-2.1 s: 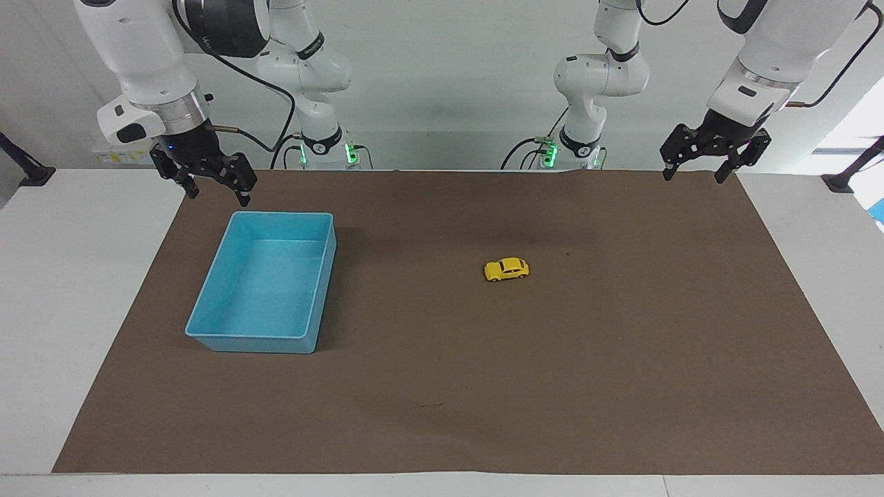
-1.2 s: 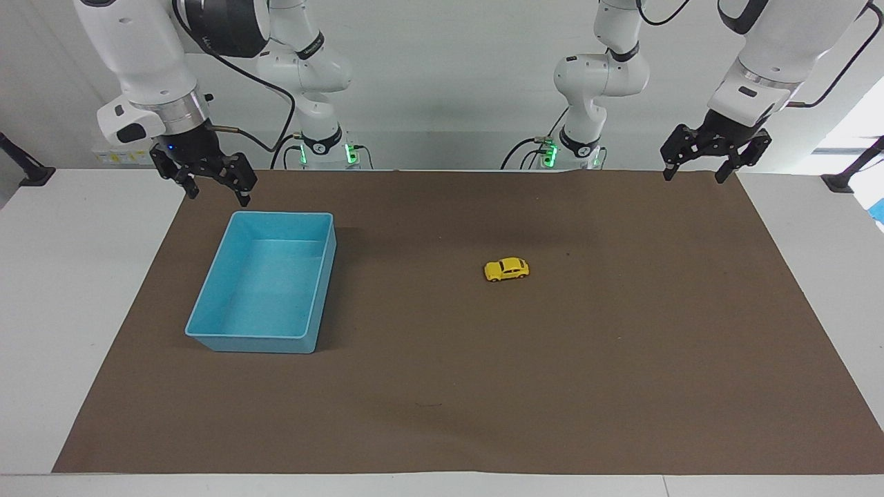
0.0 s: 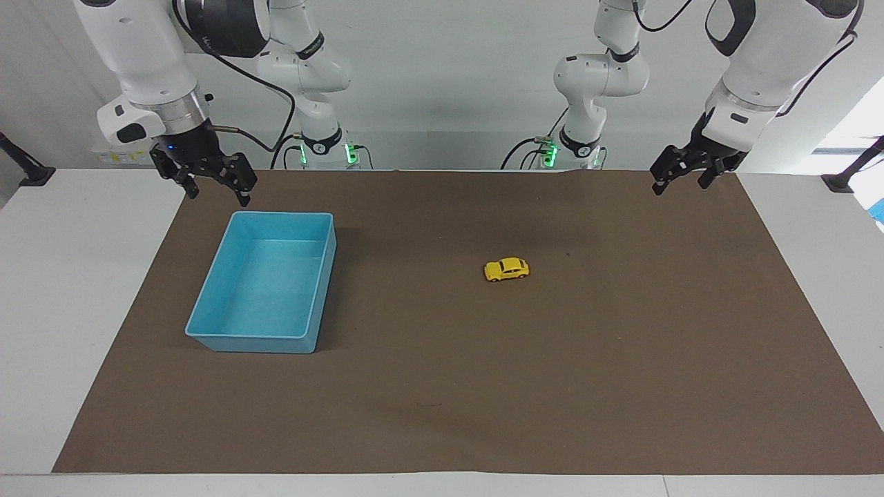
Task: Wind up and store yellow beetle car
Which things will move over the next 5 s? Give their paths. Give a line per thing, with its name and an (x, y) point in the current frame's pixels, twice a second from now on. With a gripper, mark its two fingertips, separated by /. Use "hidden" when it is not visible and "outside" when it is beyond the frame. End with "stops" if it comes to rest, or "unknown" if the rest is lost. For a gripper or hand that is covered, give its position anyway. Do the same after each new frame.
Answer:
yellow beetle toy car: (507, 269) (507, 269) (507, 269) (507, 269) (507, 269) (507, 269) (507, 269) (507, 269) (507, 270) (510, 275) (530, 272)
robot's left gripper: (659, 191)/(702, 185) (641, 212)/(669, 191) (625, 233)/(627, 201) (603, 243)/(590, 209) (553, 252)/(539, 218) (513, 272)/(500, 242) (517, 278)/(502, 249) (518, 286)/(503, 257) (514, 287)/(502, 263) (510, 280)/(504, 267) (532, 278)/(526, 265)

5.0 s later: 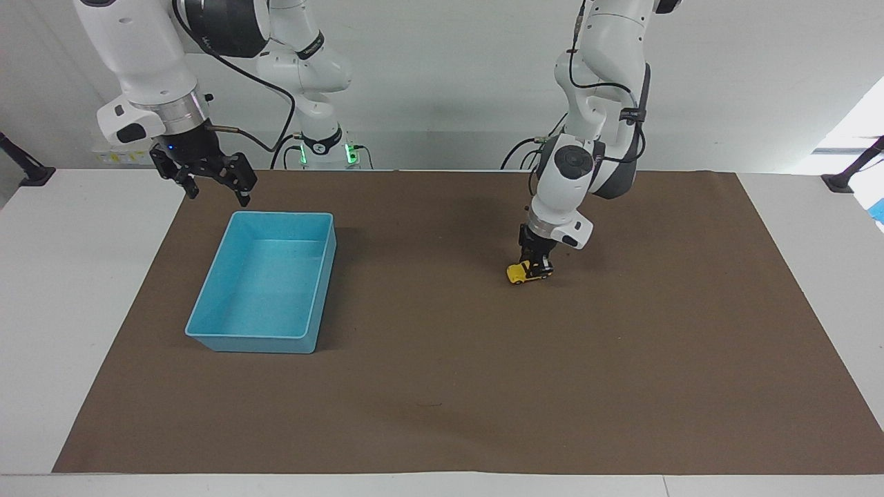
yellow beetle toy car: (528, 272) (557, 272) (566, 272) (558, 274) (473, 292) (349, 322) stops
robot's left gripper: (531, 278)/(525, 265) (560, 279)/(553, 266) (570, 281)/(563, 266) (589, 293)/(572, 262) (594, 295)/(577, 263) (601, 300)/(585, 267) (616, 303)/(606, 270) (619, 297)/(623, 268) (635, 281)/(660, 263) (639, 261)/(680, 259) (663, 232)/(708, 234)
robot's right gripper: (196, 195)/(244, 202) (196, 195)/(244, 202) (196, 195)/(244, 202) (196, 195)/(244, 202) (196, 195)/(244, 202) (196, 195)/(244, 202) (220, 206)/(261, 219) (269, 223)/(300, 246) (310, 244)/(327, 275) (332, 266)/(335, 302) (347, 291)/(344, 326)

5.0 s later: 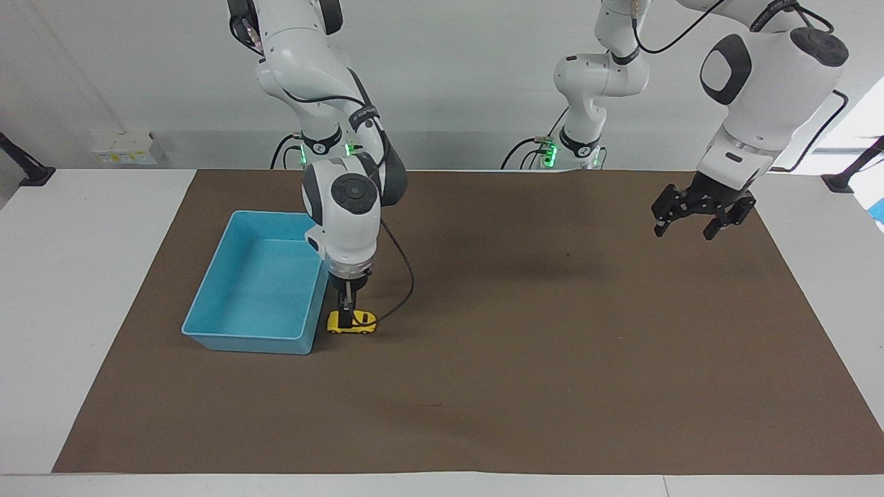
yellow beetle toy car: (351, 322) (351, 321) (352, 321) (360, 315) (369, 296) (362, 268) (339, 243) (301, 231) (275, 236) (271, 252) (263, 267)
robot's left gripper: (661, 235)/(706, 238) (672, 188)/(721, 191) (668, 175)/(718, 179) stops
robot's right gripper: (345, 289)/(343, 324) (346, 301)/(345, 335) (349, 314)/(349, 331) (360, 308)/(361, 325) (367, 292)/(368, 309) (359, 257)/(363, 274) (336, 237)/(346, 251) (293, 222)/(308, 234) (266, 227)/(285, 234) (264, 248)/(284, 251) (256, 263)/(275, 264)

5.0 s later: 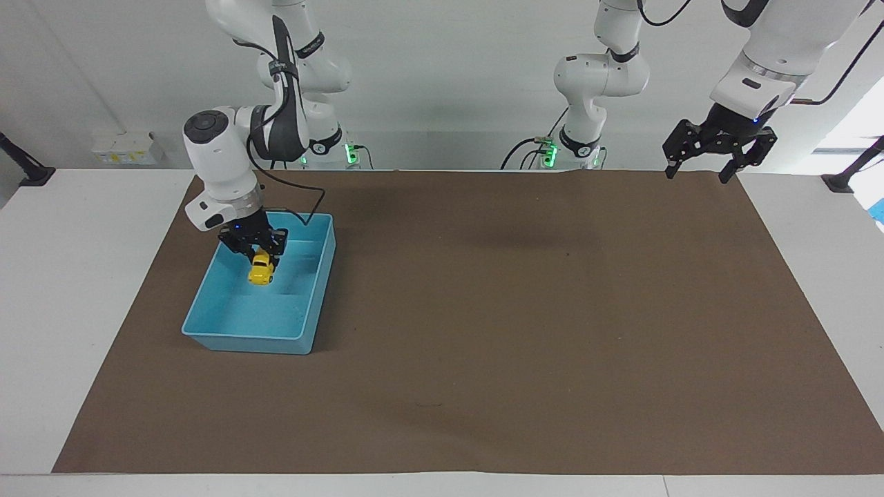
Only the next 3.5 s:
robot's right gripper: (255, 262)/(275, 263) (267, 267)/(285, 267) (259, 266)/(293, 266) (237, 260)/(277, 261) (210, 235)/(253, 240) (189, 190)/(235, 196) (183, 157)/(231, 164) (182, 156)/(231, 163)

